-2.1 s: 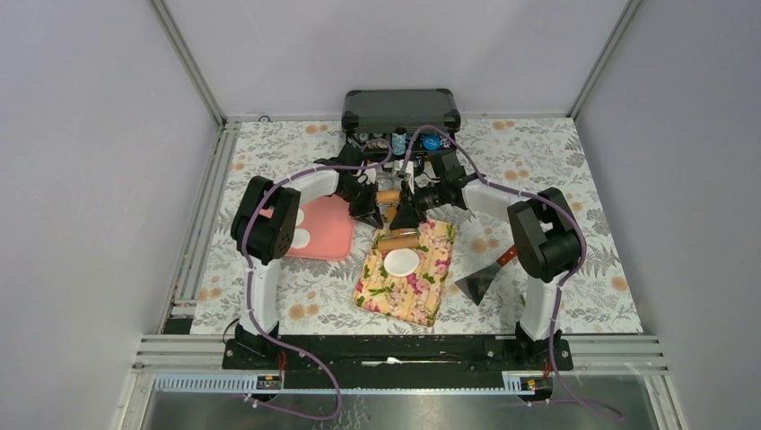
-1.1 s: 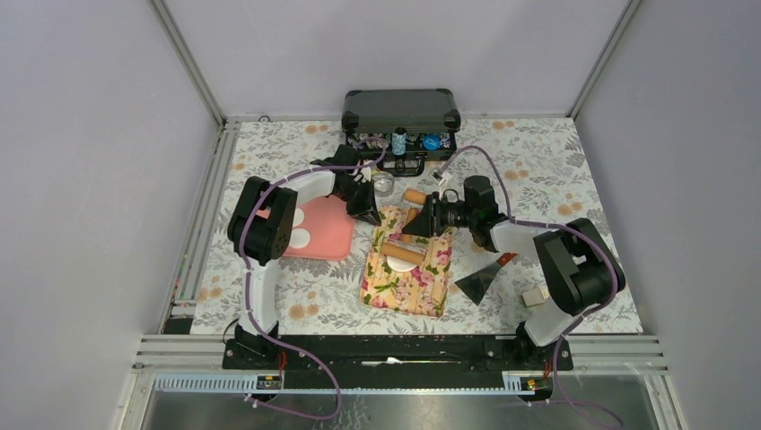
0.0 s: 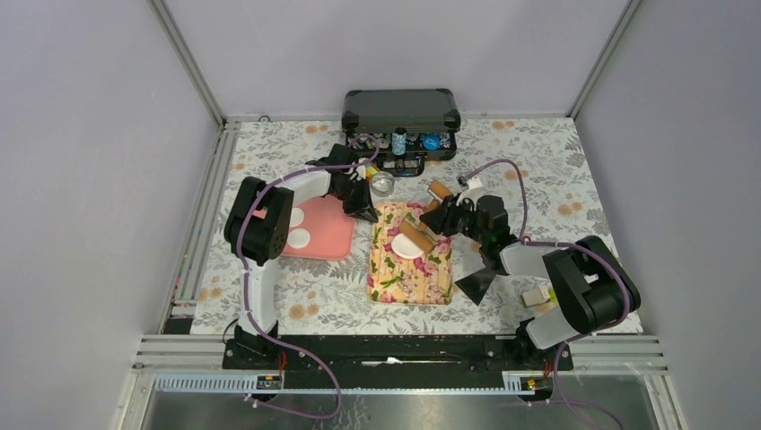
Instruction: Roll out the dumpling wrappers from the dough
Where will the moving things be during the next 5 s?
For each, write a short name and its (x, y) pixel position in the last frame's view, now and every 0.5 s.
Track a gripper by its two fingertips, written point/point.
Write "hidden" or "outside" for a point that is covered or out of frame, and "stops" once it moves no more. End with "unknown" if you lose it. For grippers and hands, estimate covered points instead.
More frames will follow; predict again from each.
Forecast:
wooden double-ended roller: (427, 215) (425, 198) (421, 191) (411, 225) (407, 233) (407, 240) (410, 233) (415, 211) (408, 216) (404, 223) (399, 233)
robot's right gripper: (422, 216)/(427, 214) (430, 212)/(435, 210) (413, 183)/(417, 179) (403, 227)/(407, 223) (401, 235)/(404, 231) (400, 246)/(403, 242) (400, 220)/(403, 216) (409, 212)/(414, 210) (404, 219)/(409, 215) (398, 228)/(402, 223) (395, 239)/(398, 232)

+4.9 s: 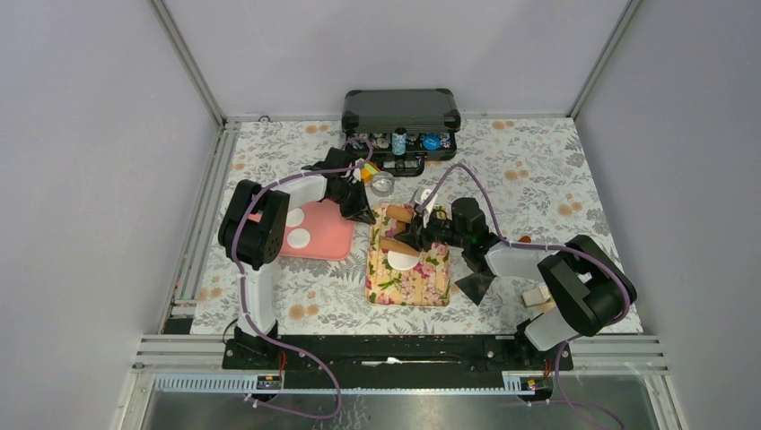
wooden double-ended roller: (400, 232) (396, 243) (397, 254) (399, 263) (407, 229) (409, 217) (405, 222) (401, 230) (398, 239) (396, 250) (397, 263)
robot's right gripper: (395, 237)/(398, 231) (393, 250)/(394, 243) (393, 260)/(394, 253) (395, 272)/(395, 265) (403, 211)/(407, 208) (402, 221)/(407, 219) (400, 226)/(404, 223) (396, 235)/(400, 230) (393, 243)/(395, 237) (393, 255)/(394, 248) (394, 272)/(394, 265)

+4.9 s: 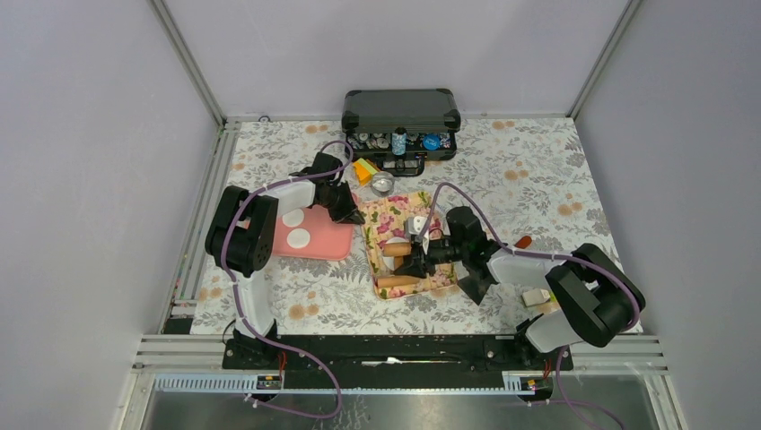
wooden double-ended roller: (397, 266) (396, 238) (402, 224) (411, 215) (419, 206) (402, 202) (400, 218) (404, 233) (407, 234) (408, 237) (405, 250)
robot's left gripper: (362, 221)/(362, 221) (361, 220)/(362, 220) (361, 218)/(362, 218) (361, 218)/(361, 217) (361, 218)/(362, 218) (371, 214)/(371, 214) stops
robot's right gripper: (394, 272)/(394, 265) (390, 236)/(392, 231) (394, 227)/(397, 223) (411, 209)/(417, 207) (422, 205)/(428, 202) (393, 196)/(394, 189) (396, 226)/(395, 220) (400, 238)/(398, 231) (407, 244)/(406, 237) (402, 263)/(401, 256) (401, 263)/(401, 256)

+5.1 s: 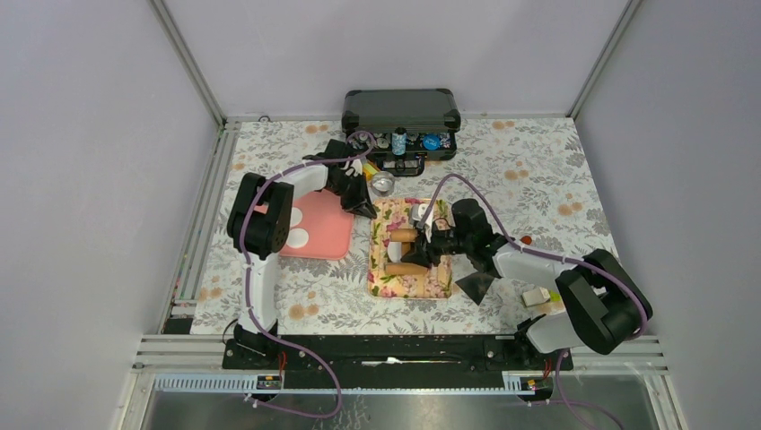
wooden double-ended roller: (404, 253) (405, 233) (406, 226) (406, 220) (407, 213) (404, 219) (401, 227) (407, 221) (414, 217) stops
white dough disc: (403, 251) (408, 232) stops
robot's right gripper: (401, 257)/(403, 250) (405, 235)/(407, 229) (402, 215)/(405, 209) (404, 202)/(408, 197) (402, 217)/(406, 212) (400, 222)/(404, 217) (397, 233)/(400, 227) (402, 230)/(405, 225) (411, 211)/(415, 208) (412, 221)/(416, 217) (411, 226)/(414, 223)

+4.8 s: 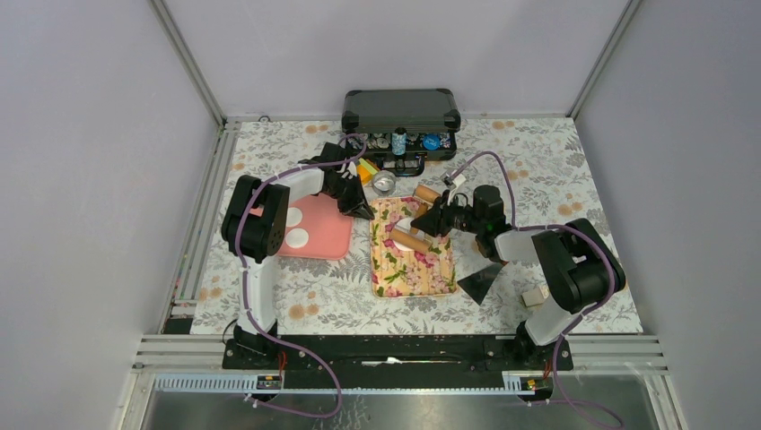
wooden double-ended roller: (417, 220) (414, 225) (410, 236) (409, 197) (406, 213) (403, 220) (400, 226) (398, 231) (402, 231) (410, 205) (407, 211)
robot's right gripper: (412, 223)/(415, 220) (407, 229)/(411, 226) (405, 243)/(408, 239) (405, 199)/(410, 196) (401, 218)/(405, 214) (399, 226)/(403, 222) (396, 232)/(400, 227) (395, 237)/(399, 232) (399, 240)/(403, 236) (407, 200)/(413, 196) (402, 215)/(407, 211)

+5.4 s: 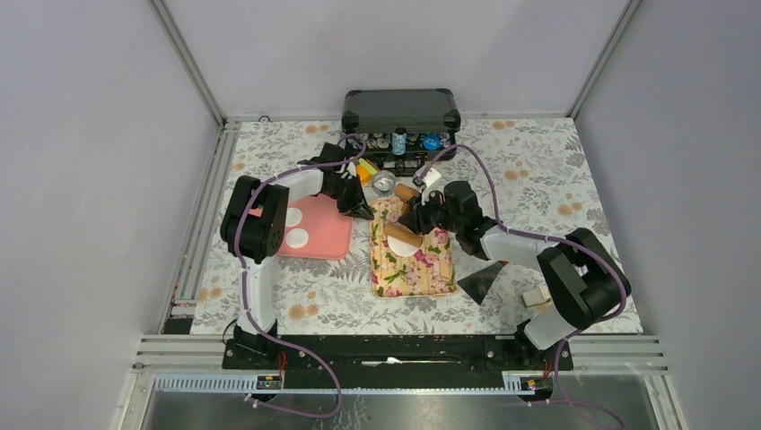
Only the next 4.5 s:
wooden double-ended roller: (404, 215) (401, 223) (398, 227) (396, 232) (395, 240) (411, 219) (409, 220) (409, 226) (408, 239) (408, 249)
robot's right gripper: (400, 219)/(405, 215) (396, 228)/(400, 224) (395, 234)/(398, 229) (393, 239)/(396, 234) (391, 249)/(394, 244) (406, 225)/(410, 221) (403, 223)/(407, 219) (404, 230)/(408, 227) (400, 245)/(404, 242) (401, 240)/(404, 234)

